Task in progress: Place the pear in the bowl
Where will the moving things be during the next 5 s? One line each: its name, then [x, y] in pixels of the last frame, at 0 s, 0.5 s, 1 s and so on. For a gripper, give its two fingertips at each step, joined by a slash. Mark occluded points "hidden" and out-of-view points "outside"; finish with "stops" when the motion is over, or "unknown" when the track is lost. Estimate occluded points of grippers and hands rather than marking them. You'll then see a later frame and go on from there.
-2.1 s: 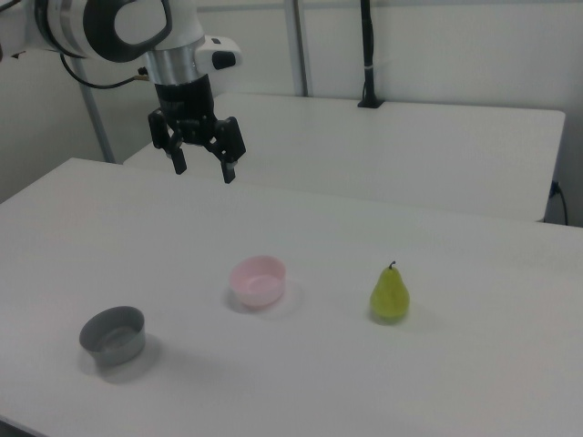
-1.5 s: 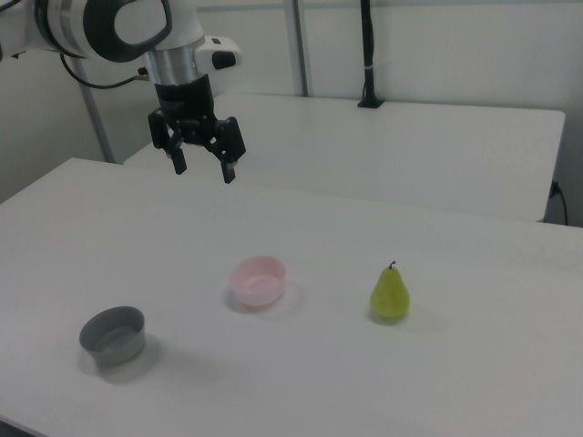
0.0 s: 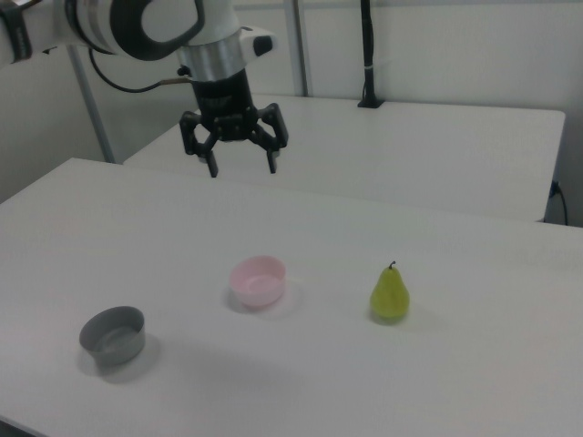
green pear: [390, 295] [390, 295] [390, 295] [390, 295] [390, 295] [387, 291] [381, 281] [375, 271] [336, 236] [281, 196] [235, 174]
gripper: [274, 170]/[220, 174] [343, 164]/[289, 168] [380, 195]/[329, 198] [395, 251]/[348, 247] [404, 276]/[359, 271] [411, 286]/[367, 282] [404, 290]/[377, 289] [400, 277]/[373, 275] [361, 240]/[333, 236] [295, 184]/[267, 180] [234, 160]/[206, 158]

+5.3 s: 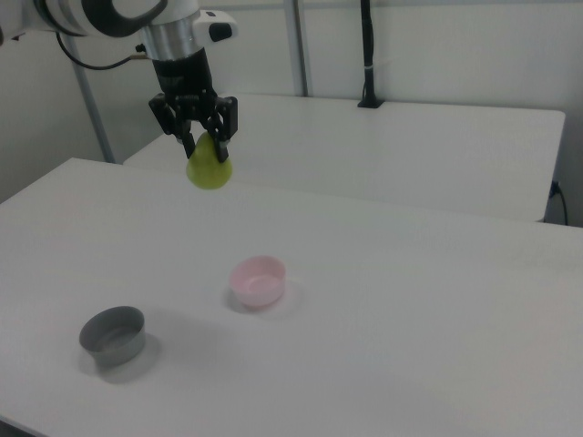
green pear: [209, 162] [220, 192] [232, 219] [244, 241] [255, 264] [258, 271] stops
gripper: [224, 159]/[196, 156] [228, 179]/[203, 176] [248, 216]/[224, 212] [262, 242]/[239, 239] [269, 260]/[246, 257] [270, 269]/[244, 265] [277, 261]/[240, 256] [263, 234]/[225, 227] [236, 199]/[197, 189] [206, 174]/[168, 162] [225, 159]/[182, 147]

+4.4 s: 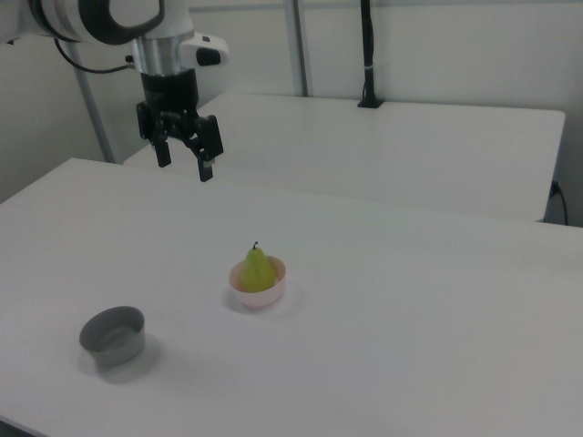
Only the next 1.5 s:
gripper: [207, 178]/[169, 166] [221, 162]/[179, 149] [227, 158]/[184, 147] [222, 166]/[179, 155]

